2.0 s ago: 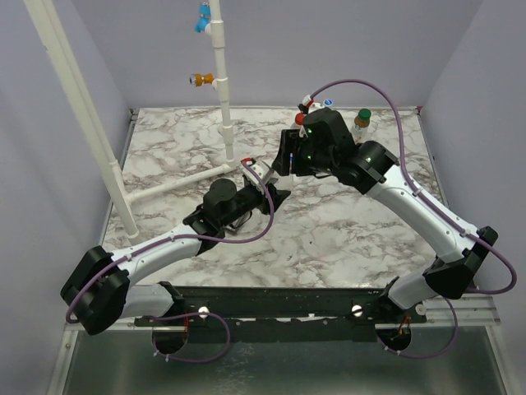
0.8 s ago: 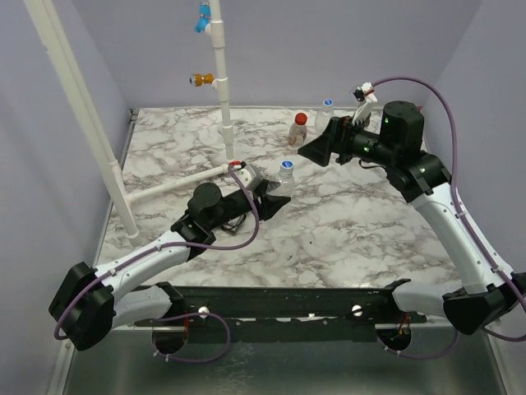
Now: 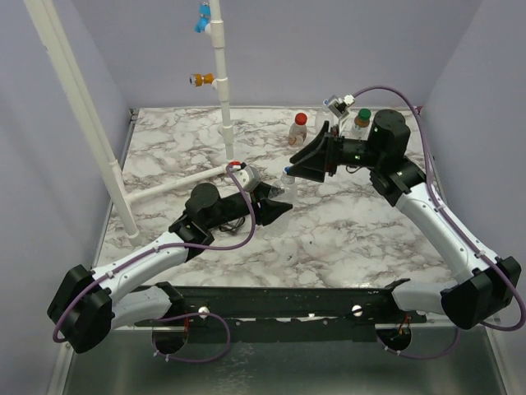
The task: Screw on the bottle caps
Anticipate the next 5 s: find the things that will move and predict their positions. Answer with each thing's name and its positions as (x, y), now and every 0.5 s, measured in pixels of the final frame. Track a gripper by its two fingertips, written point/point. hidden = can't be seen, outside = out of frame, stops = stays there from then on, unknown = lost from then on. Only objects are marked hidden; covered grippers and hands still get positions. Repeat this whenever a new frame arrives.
clear bottle with blue cap: (281, 202) (281, 203) (281, 203) (283, 204) (283, 203) (281, 196) (277, 183) (274, 172) (273, 173) (270, 177) (267, 180)
robot's left gripper: (286, 193)/(292, 205) (286, 193)/(293, 205) (286, 193)/(292, 204) (287, 193)/(293, 203) (288, 190)/(294, 200) (284, 179)/(292, 188) (276, 166)/(289, 172) (270, 164)/(284, 169) (271, 164)/(284, 169) (263, 163)/(277, 168) (265, 172)/(277, 178)
robot's right gripper: (288, 170)/(290, 160) (281, 173)/(284, 165) (281, 169)/(284, 165) (281, 167)/(284, 163) (282, 163)/(286, 160) (280, 152)/(285, 151) (280, 140)/(287, 141) (277, 139)/(285, 140) (279, 138)/(287, 141) (275, 147)/(291, 150) (280, 154)/(306, 155)

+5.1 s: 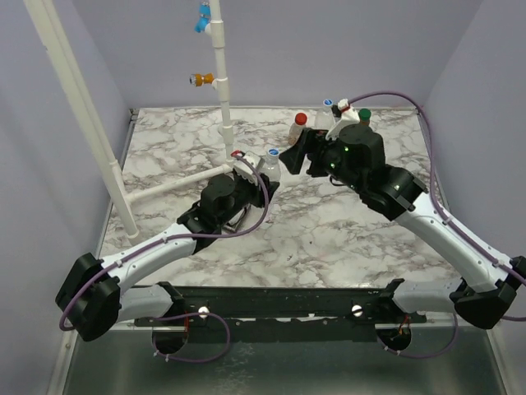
clear bottle with blue cap: (266, 181) (275, 196) (284, 211) (284, 211) (284, 205) (275, 188) (262, 168) (272, 187) (285, 204) (288, 208) (288, 211)
robot's left gripper: (267, 175)/(279, 182) (282, 189)/(289, 198) (289, 197)/(293, 207) (289, 196)/(292, 206) (288, 192)/(292, 201) (276, 172)/(287, 178) (262, 163)/(275, 166) (273, 180)/(283, 186) (290, 192)/(294, 202) (293, 196)/(295, 205) (294, 197)/(296, 206)
robot's right gripper: (284, 152)/(309, 152) (295, 159)/(303, 150) (280, 171)/(284, 160) (276, 171)/(279, 164) (276, 165)/(280, 161) (273, 144)/(280, 144) (266, 148)/(295, 149) (293, 147)/(312, 142) (287, 170)/(290, 159) (289, 168)/(289, 159) (290, 167)/(290, 164)

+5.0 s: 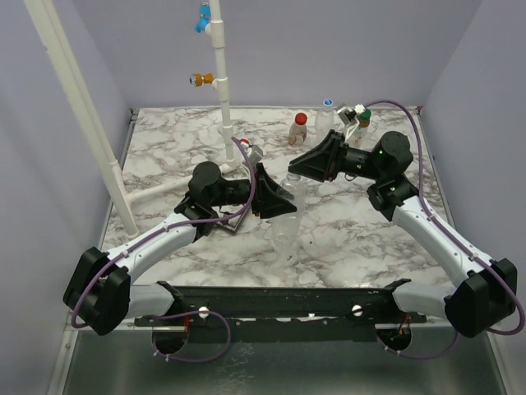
clear bottle with blue cap: (288, 211) (288, 200) (284, 181) (279, 180) (285, 197) (292, 214) (290, 209) (284, 195) (277, 185) (278, 189) (285, 201)
robot's left gripper: (294, 197)/(296, 206) (292, 185)/(298, 191) (287, 173)/(298, 177) (278, 169)/(290, 174) (290, 191)/(297, 199) (299, 201)/(302, 209) (299, 201)/(302, 210) (290, 183)/(298, 190) (275, 174)/(287, 179) (272, 170)/(283, 175) (291, 190)/(297, 199)
robot's right gripper: (290, 167)/(290, 164) (289, 154)/(294, 152) (289, 142)/(297, 143) (285, 143)/(314, 143) (297, 168)/(303, 160) (298, 178)/(293, 168) (296, 171)/(295, 168) (283, 153)/(288, 152) (274, 145)/(283, 146) (286, 149)/(307, 148) (296, 169)/(300, 162)

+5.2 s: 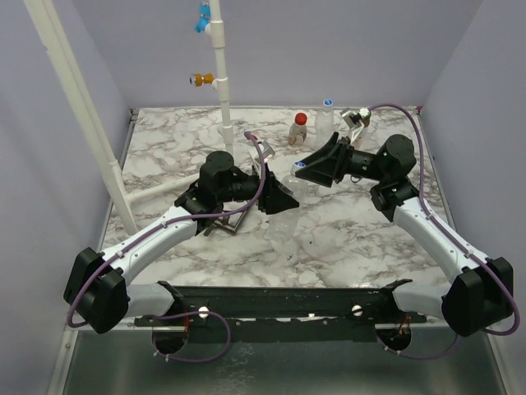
clear bottle with blue cap: (288, 206) (290, 209) (286, 198) (278, 187) (275, 183) (287, 201) (289, 209) (290, 211) (290, 211) (287, 198) (283, 184)
robot's left gripper: (294, 194)/(299, 203) (297, 198)/(300, 206) (288, 183)/(297, 190) (275, 170)/(287, 175) (273, 175)/(283, 181) (293, 192)/(297, 199) (296, 196)/(298, 203) (297, 198)/(298, 205) (297, 200)/(298, 206) (292, 182)/(298, 189) (282, 168)/(294, 174)
robot's right gripper: (297, 171)/(298, 163) (298, 168)/(298, 165) (292, 157)/(296, 156) (284, 158)/(288, 159) (308, 143)/(326, 142) (296, 167)/(298, 157) (298, 168)/(295, 160) (298, 168)/(295, 163) (296, 168)/(295, 166) (292, 153)/(295, 152) (286, 141)/(293, 142)

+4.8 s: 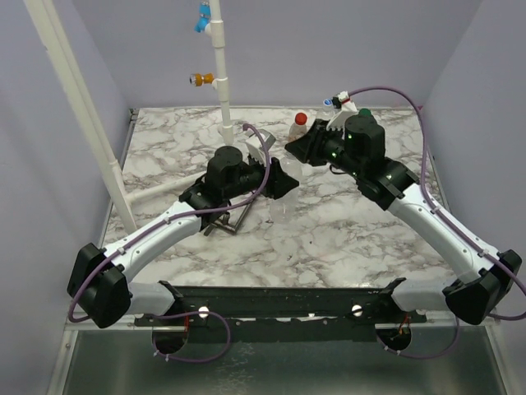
clear bottle with blue cap: (285, 188) (280, 178) (276, 184) (288, 202) (290, 207) (291, 208) (290, 204) (287, 193) (285, 183) (283, 178) (287, 194)
robot's left gripper: (287, 174)/(296, 180) (280, 167)/(293, 172) (277, 175)/(288, 182) (293, 191)/(297, 199) (297, 193)/(299, 201) (298, 194)/(300, 202) (295, 190)/(299, 197) (291, 175)/(301, 182) (288, 168)/(301, 173) (280, 170)/(291, 176) (294, 185)/(298, 192)
robot's right gripper: (288, 146)/(294, 145) (284, 141)/(296, 143) (304, 134)/(324, 133) (299, 169)/(299, 159) (300, 168)/(296, 159) (298, 165)/(296, 162) (295, 161)/(297, 159) (296, 148)/(301, 148) (300, 144)/(306, 146) (311, 136)/(331, 138) (298, 157)/(301, 151)

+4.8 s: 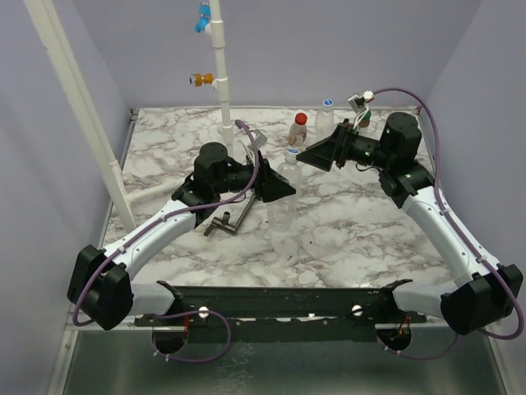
clear bottle with blue cap: (285, 193) (289, 198) (292, 200) (293, 193) (292, 186) (285, 186) (282, 192) (282, 193) (285, 184) (309, 171) (336, 156)
robot's left gripper: (290, 183)/(296, 190) (298, 187)/(300, 193) (299, 190)/(300, 196) (298, 186)/(300, 192) (296, 174)/(304, 180) (283, 182)/(293, 190) (282, 183)/(292, 193) (283, 182)/(292, 193) (276, 176)/(297, 197) (267, 172)/(290, 191) (249, 167)/(276, 182)
robot's right gripper: (298, 155)/(306, 149) (298, 160)/(296, 153) (293, 159)/(291, 156) (287, 153)/(290, 151) (290, 143)/(297, 143) (285, 144)/(307, 145) (282, 162)/(301, 162) (282, 172)/(294, 172) (292, 164)/(301, 163) (335, 145)/(344, 146) (346, 137)/(355, 138)

